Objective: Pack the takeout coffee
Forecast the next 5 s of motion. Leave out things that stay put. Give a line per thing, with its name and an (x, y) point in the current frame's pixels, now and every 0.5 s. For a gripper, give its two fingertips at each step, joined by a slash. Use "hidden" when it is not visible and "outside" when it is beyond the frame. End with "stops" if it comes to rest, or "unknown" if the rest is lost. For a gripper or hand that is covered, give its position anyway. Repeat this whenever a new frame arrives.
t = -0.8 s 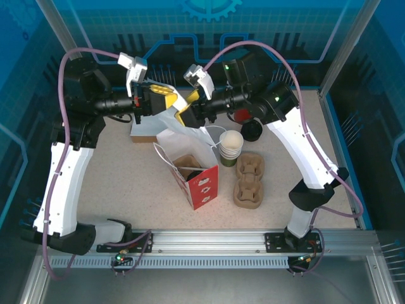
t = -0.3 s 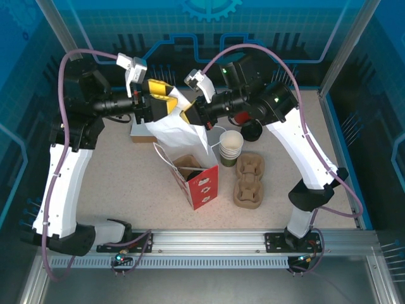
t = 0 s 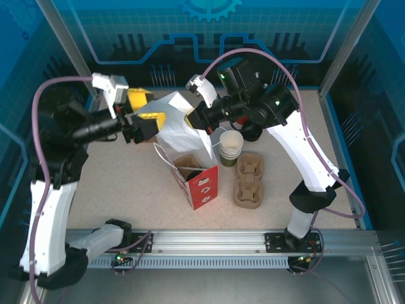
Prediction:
white paper napkin: (178, 124) (187, 136) (191, 147) (190, 155) (187, 160) (186, 161) (186, 161) (184, 159) stops
robot's left gripper: (154, 95)/(165, 114) (127, 117)/(147, 130) (125, 120)/(146, 132) (126, 121)/(147, 133) (127, 122)/(148, 134) (127, 123)/(148, 134) (128, 123)/(149, 135) (124, 124)/(148, 132) (103, 123)/(130, 117) (100, 137)/(121, 126) (107, 148)/(127, 138)
robot's right gripper: (187, 121)/(187, 121) (191, 133)/(192, 133) (187, 146)/(188, 146) (182, 150)/(183, 150) (181, 155)/(181, 154) (180, 159)/(183, 155) (177, 157)/(185, 149) (181, 146)/(193, 134) (231, 128)/(250, 117) (268, 130)/(295, 123) (283, 141)/(308, 142)

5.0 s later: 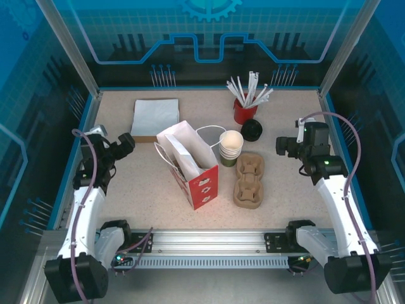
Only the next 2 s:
robot's left gripper: (107, 148)/(127, 137) (112, 150)/(132, 142) (122, 149)/(143, 144) (132, 146)/(153, 145) (132, 143)/(153, 142)
robot's right gripper: (282, 141)/(308, 142) (274, 148)/(297, 149) (263, 145)/(284, 143) (262, 142)/(283, 140) (262, 142)/(283, 139)

